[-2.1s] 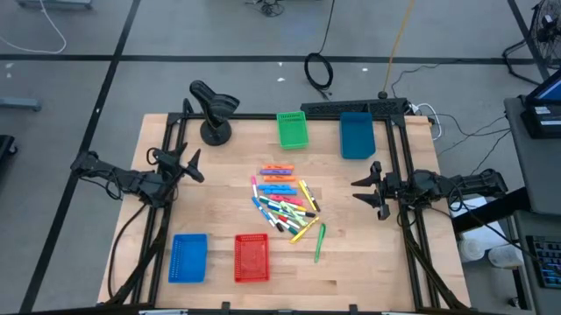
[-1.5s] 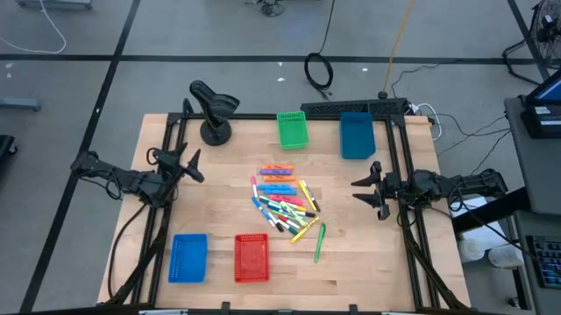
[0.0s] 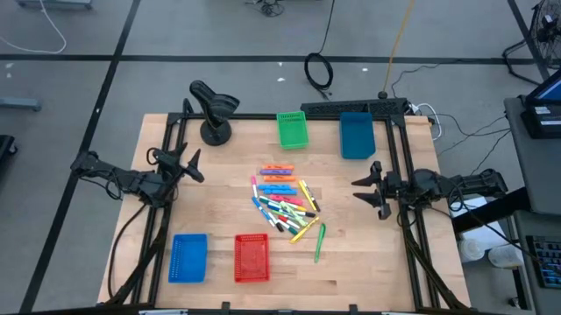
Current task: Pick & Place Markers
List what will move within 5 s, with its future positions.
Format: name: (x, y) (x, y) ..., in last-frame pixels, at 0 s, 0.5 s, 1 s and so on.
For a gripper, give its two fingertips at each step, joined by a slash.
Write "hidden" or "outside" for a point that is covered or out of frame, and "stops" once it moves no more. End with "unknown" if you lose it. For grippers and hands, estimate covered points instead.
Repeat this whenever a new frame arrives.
blue and white marker: (263, 212) (263, 212) (263, 212) (263, 212) (263, 212) (263, 212) (263, 212) (262, 212) (255, 219) (247, 228) (247, 229)
robot's right gripper: (352, 196)/(351, 187) (354, 193)/(352, 185) (350, 193)/(347, 183) (295, 210)/(299, 194) (290, 216)/(295, 202) (289, 215)/(295, 202) (291, 220)/(296, 208) (292, 218)/(296, 209) stops

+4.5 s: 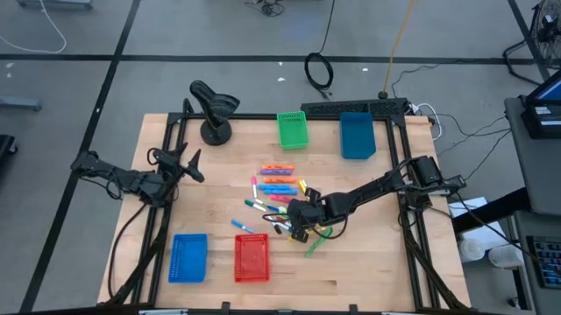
light green highlighter: (294, 215) (294, 214) (293, 214) (296, 212) (296, 212) (296, 211) (297, 210) (297, 209) (297, 206) (310, 185) (334, 155)
robot's right gripper: (293, 218)/(294, 214) (293, 219)/(295, 213) (293, 221)/(295, 213) (293, 219)/(295, 211) (294, 217)/(297, 209) (296, 218)/(298, 210) (299, 216)/(301, 209) (300, 214)/(301, 211) (298, 210)/(299, 207) (312, 188)/(313, 185) (334, 156)/(336, 154)

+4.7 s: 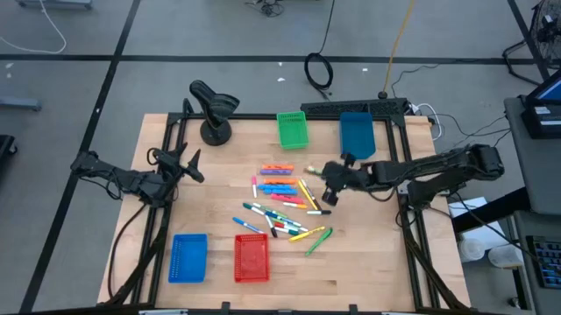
light green highlighter: (319, 173) (345, 144) (359, 131) (359, 137) stops
robot's left gripper: (188, 143)/(200, 149) (188, 143)/(200, 149) (188, 143)/(200, 149) (188, 143)/(200, 149) (188, 143)/(200, 149) (188, 143)/(200, 149) (190, 144)/(202, 150) (210, 157)/(215, 166) (222, 169)/(226, 178) (227, 176)/(232, 185) (244, 179)/(247, 193)
robot's right gripper: (321, 175)/(323, 173) (344, 144)/(347, 143) (356, 132)/(359, 130) (355, 132)/(361, 129) (334, 140)/(335, 135) (355, 181)/(351, 175) (348, 200)/(346, 192) (346, 195)/(346, 188) stops

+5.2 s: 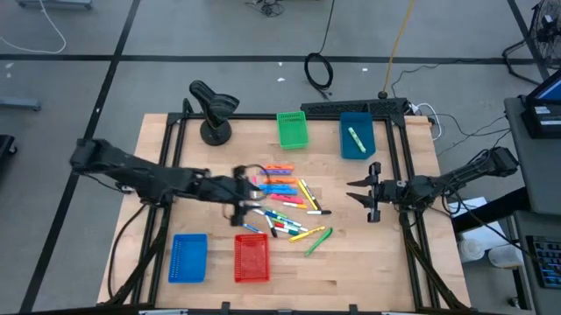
blue highlighter: (274, 186) (274, 186) (274, 186) (280, 184) (280, 180) (281, 180) (281, 181) (281, 181) (281, 182) (285, 179) (289, 177)
brown-capped marker: (312, 195) (312, 195) (312, 195) (313, 195) (316, 194) (321, 190) (324, 188) (328, 185) stops
robot's left gripper: (264, 190)/(263, 206) (287, 200)/(285, 214) (281, 196)/(279, 209) (282, 194)/(281, 207) (280, 170)/(282, 184) (280, 167)/(282, 180) (281, 173)/(282, 184) (282, 177)/(283, 181) (283, 181)/(284, 185) (283, 182)/(283, 187) (285, 176)/(285, 179)

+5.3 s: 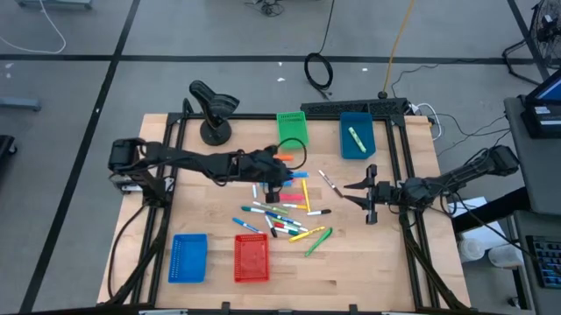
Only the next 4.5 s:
blue highlighter: (292, 175) (292, 184) (293, 193) (293, 193) (293, 193) (293, 192) (304, 173) (345, 141) (360, 141) (357, 141)
robot's left gripper: (293, 173)/(293, 177) (292, 181)/(292, 185) (293, 190)/(293, 193) (293, 190)/(293, 194) (293, 190)/(293, 194) (294, 186)/(294, 192) (291, 169)/(295, 188) (276, 166)/(281, 183) stops
robot's right gripper: (344, 197)/(344, 189) (328, 195)/(331, 181) (305, 197)/(306, 183) (300, 201)/(300, 188) (300, 198)/(300, 190) (300, 194)/(300, 190) (310, 177)/(311, 173) (351, 144)/(353, 142) (361, 139)/(366, 136) (350, 139)/(359, 133)

